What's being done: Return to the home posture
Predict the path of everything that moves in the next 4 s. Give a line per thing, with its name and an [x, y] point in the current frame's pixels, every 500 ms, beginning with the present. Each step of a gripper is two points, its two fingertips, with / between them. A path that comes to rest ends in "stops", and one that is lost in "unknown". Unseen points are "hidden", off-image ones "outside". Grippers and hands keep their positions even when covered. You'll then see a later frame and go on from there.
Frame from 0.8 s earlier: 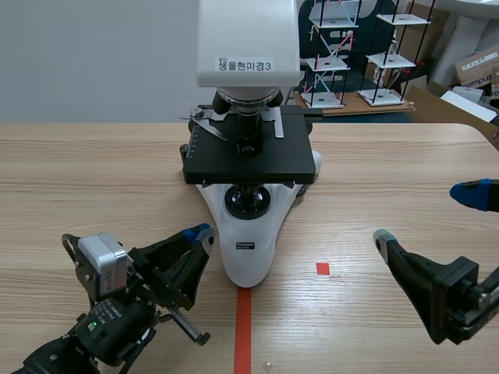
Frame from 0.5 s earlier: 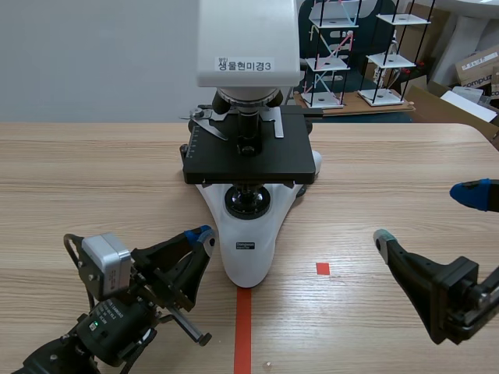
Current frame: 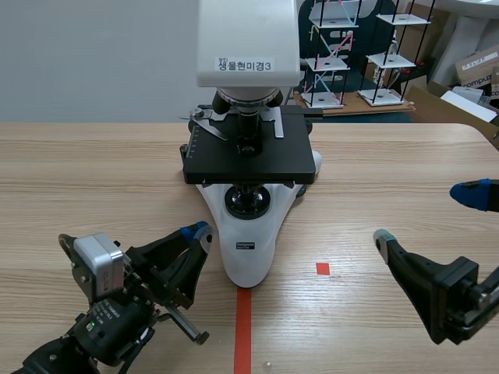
left gripper: [204, 224]/[209, 229] [163, 246]/[178, 261] [137, 242]/[173, 283] [96, 215]/[153, 271] [68, 196]/[134, 252] [62, 193]/[129, 248] stops

